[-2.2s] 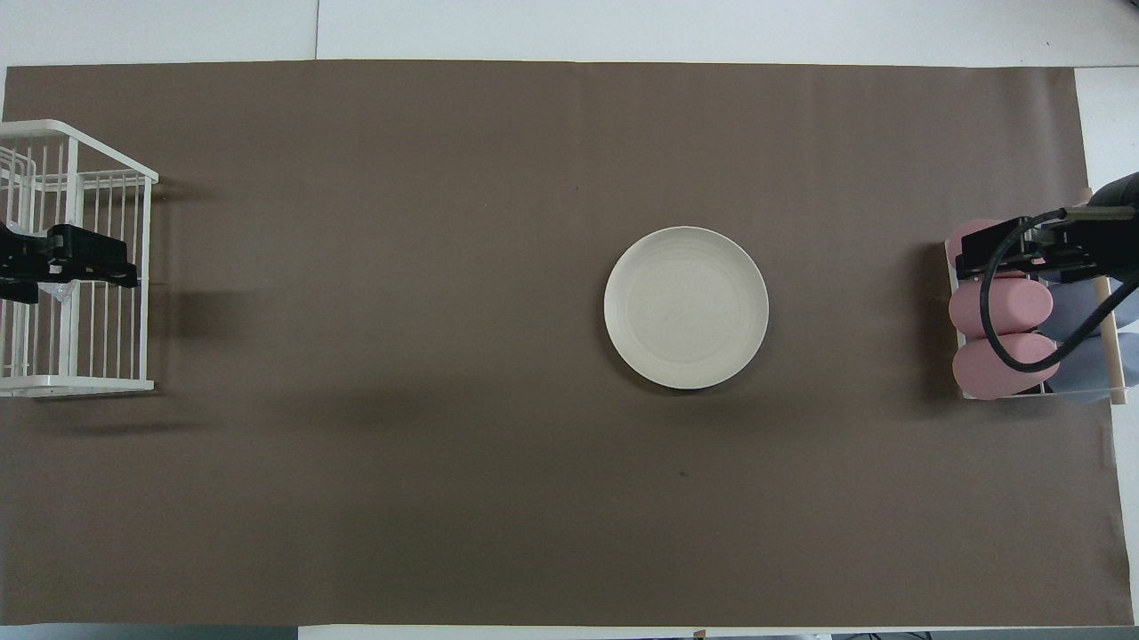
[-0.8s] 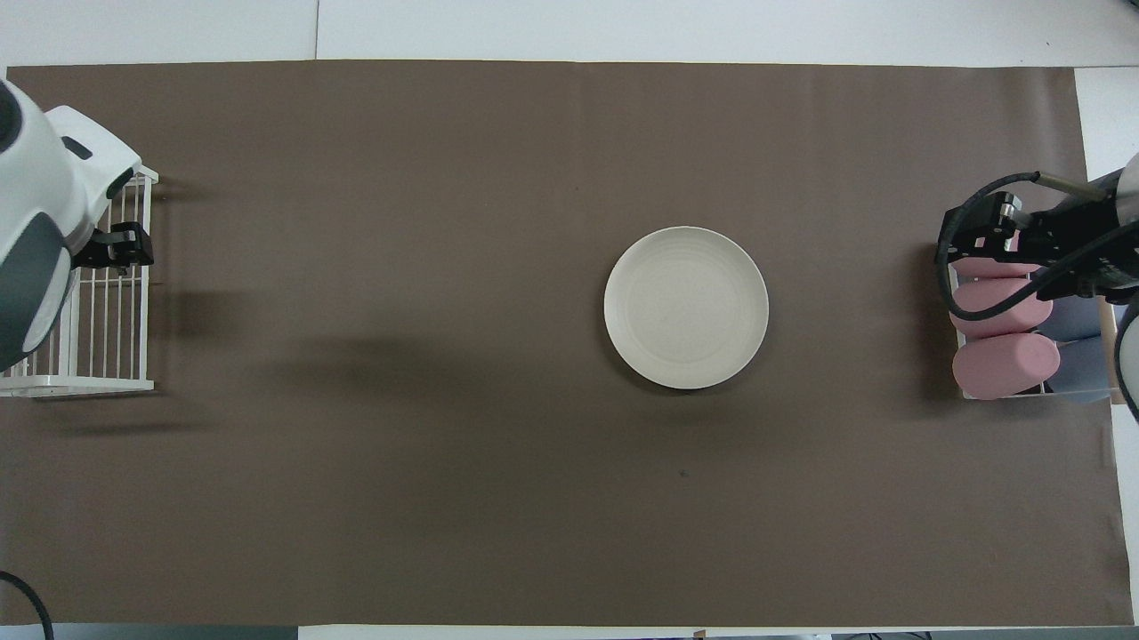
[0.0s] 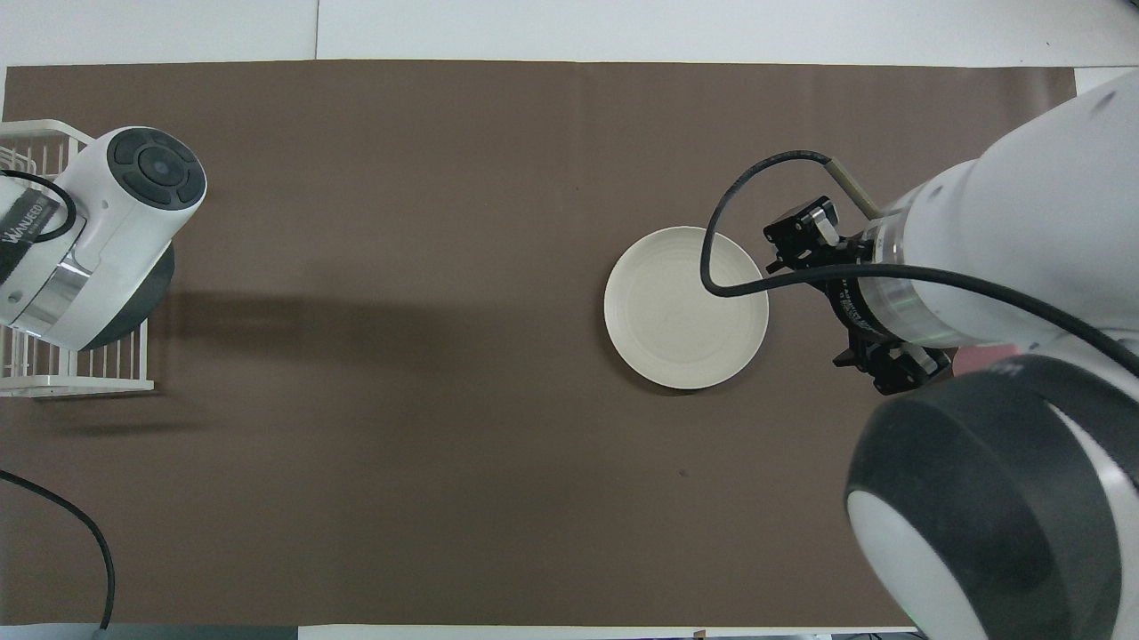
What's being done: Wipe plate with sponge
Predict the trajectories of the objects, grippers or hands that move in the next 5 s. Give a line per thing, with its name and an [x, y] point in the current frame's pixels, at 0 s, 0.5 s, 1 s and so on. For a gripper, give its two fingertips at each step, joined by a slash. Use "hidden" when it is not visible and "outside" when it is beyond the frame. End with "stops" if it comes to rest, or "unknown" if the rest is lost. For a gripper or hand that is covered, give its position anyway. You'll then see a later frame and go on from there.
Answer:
silver mesh sponge: hidden hidden hidden hidden [176, 259] [236, 269] [330, 335] [361, 372] [367, 378] [368, 384] [389, 389]
robot's left gripper: [91, 259]/outside [59, 254]/[41, 255] [48, 244]/[43, 245] [73, 236]/[67, 237] [165, 233]/[161, 235] [213, 244]/[211, 248] [305, 318]/[305, 321] [344, 359]/[344, 361] [347, 367]/[348, 368] [349, 373]/[349, 374] [347, 374]/[353, 383]
robot's right gripper: [839, 351]/[777, 268] [709, 377]/[668, 284] [545, 387]/[524, 293] [515, 389]/[498, 293] [500, 391]/[488, 295] [424, 399]/[428, 303] [403, 409]/[399, 317] [394, 418]/[388, 328] [401, 437]/[392, 353] [396, 405]/[391, 373] [398, 395]/[396, 386]

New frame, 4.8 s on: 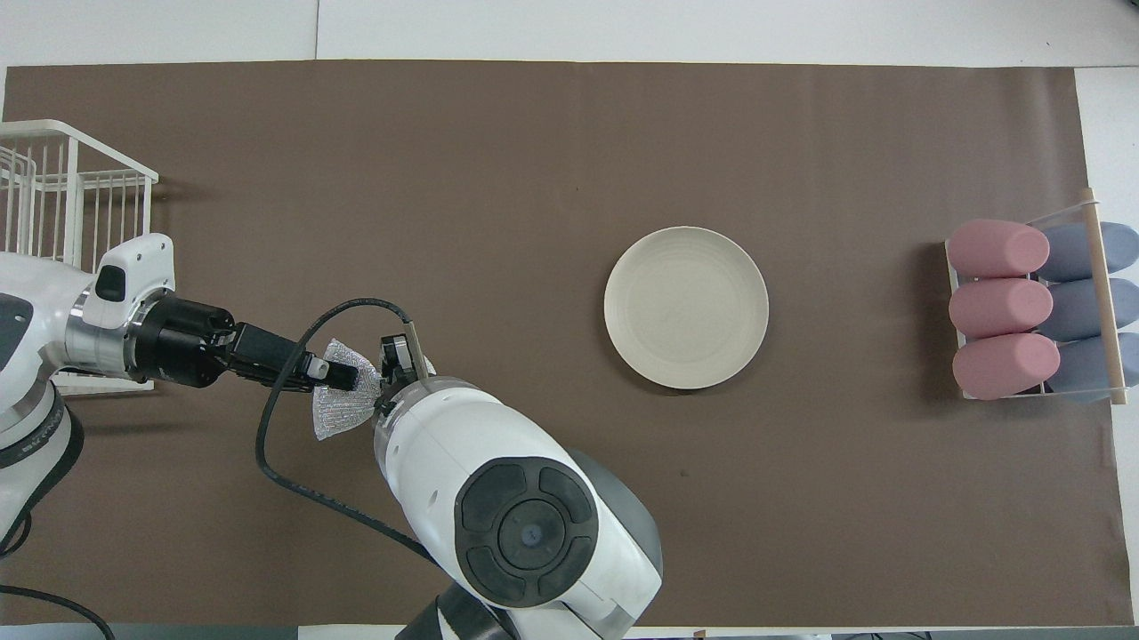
silver mesh sponge: [368, 388] [430, 391] [564, 335] [628, 336] [658, 338] [691, 331] [675, 336] [682, 332] [701, 327] [665, 327] [621, 316]
robot's left gripper: [350, 376]/[352, 379] [331, 365]/[346, 386] [330, 371]/[337, 391] [314, 364]/[305, 379] [265, 346]/[234, 353] [211, 349]/[156, 347] [206, 349]/[149, 346] [206, 346]/[148, 344] [223, 340]/[163, 342] [236, 319]/[173, 326] [246, 317]/[182, 327]
robot's right gripper: [394, 393]/[392, 383] [445, 389]/[442, 381] [661, 279]/[657, 272] [670, 322]/[667, 316] [668, 327]/[665, 321] [712, 310]/[708, 304] [695, 317]/[691, 312] [694, 316]/[690, 310] [729, 302]/[725, 297] [670, 323]/[666, 318] [647, 318]/[644, 312]

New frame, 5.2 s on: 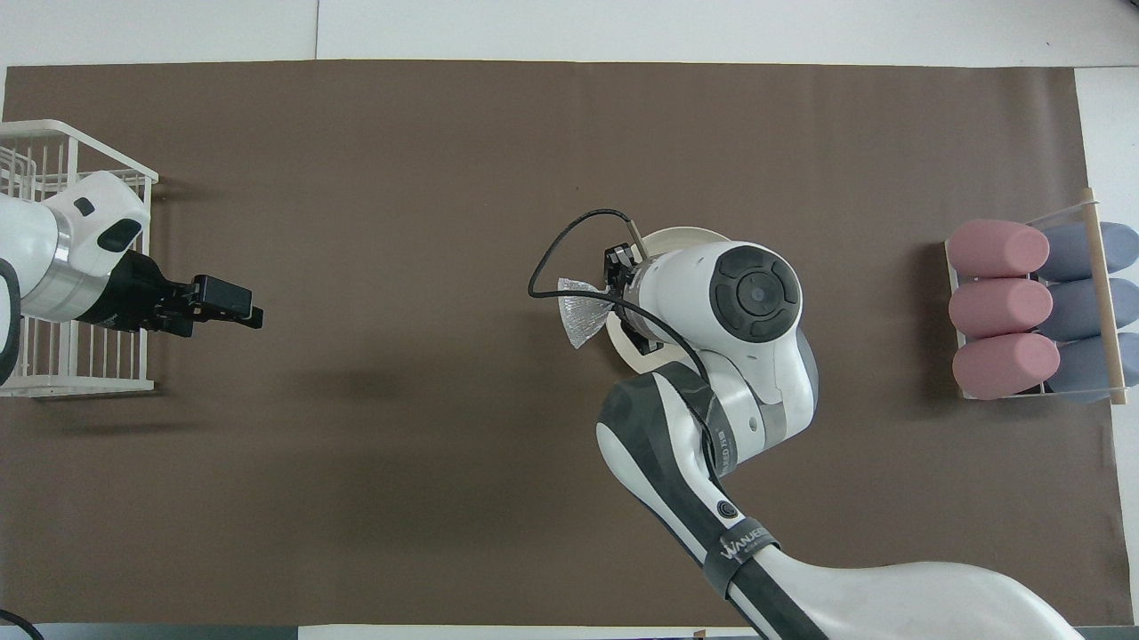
silver mesh sponge: [600, 311] [509, 300] hidden hidden hidden hidden hidden [397, 335] [354, 320] [303, 316] [213, 335]
robot's left gripper: [255, 317]/[190, 327] [261, 312]/[204, 328] [290, 321]/[273, 346] [332, 338]/[341, 359] [385, 349]/[388, 364] [404, 354]/[404, 357] [403, 354]/[403, 355] [397, 347]/[396, 348] [354, 326]/[353, 328] [295, 332]/[291, 334] [228, 339]/[221, 340]
robot's right gripper: [611, 302]/[608, 295] [529, 300]/[527, 292] [439, 347]/[438, 339] [440, 344]/[439, 336] [439, 344]/[438, 335] [439, 342]/[439, 333] [442, 348]/[438, 325] [549, 341]/[514, 266] [723, 309]/[658, 252] [852, 277]/[769, 240] [882, 273]/[792, 250]

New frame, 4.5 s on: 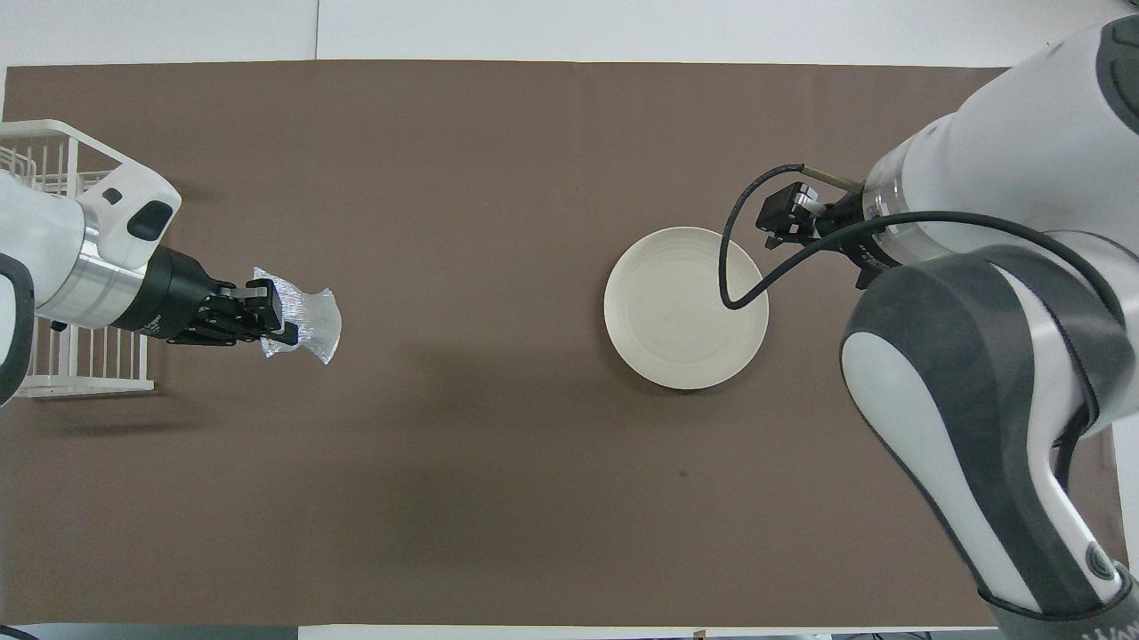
silver mesh sponge: [297, 318] [205, 337] hidden hidden hidden hidden hidden [45, 240] stops
robot's left gripper: [290, 334]/[285, 336] [218, 339]/[212, 340] [118, 318]/[111, 318] [50, 298]/[43, 297] [31, 261]/[24, 260] [43, 257]/[36, 257] [45, 256]/[38, 256] [85, 253]/[9, 252] [109, 254]/[19, 255] [101, 247]/outside [50, 254]/outside
robot's right gripper: [858, 275]/[775, 239] [887, 274]/[797, 253] [929, 277]/[838, 258] [948, 273]/[857, 254] [947, 274]/[856, 254] [998, 263]/[906, 253] [1019, 275]/[925, 270] [1043, 278]/[946, 277] [1058, 288]/[963, 287] [1060, 299]/[965, 298] [1060, 299]/[965, 298]

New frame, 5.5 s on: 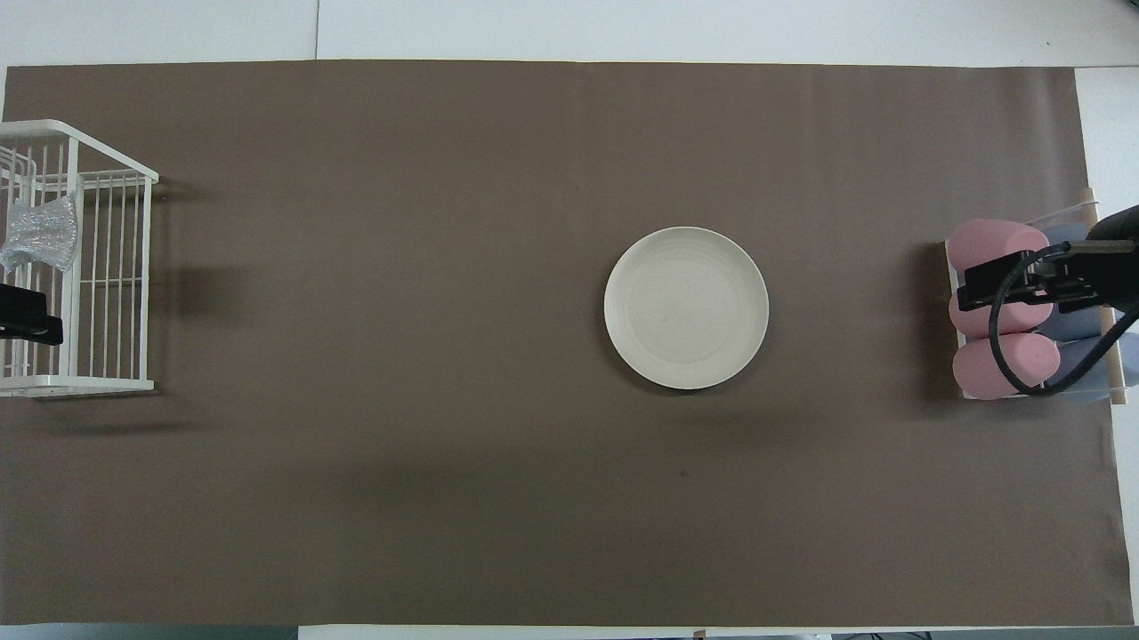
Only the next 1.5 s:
robot's left gripper: [47, 333]/outside [105, 321]/[4, 342] [100, 302]/outside [102, 303]/[1, 321]

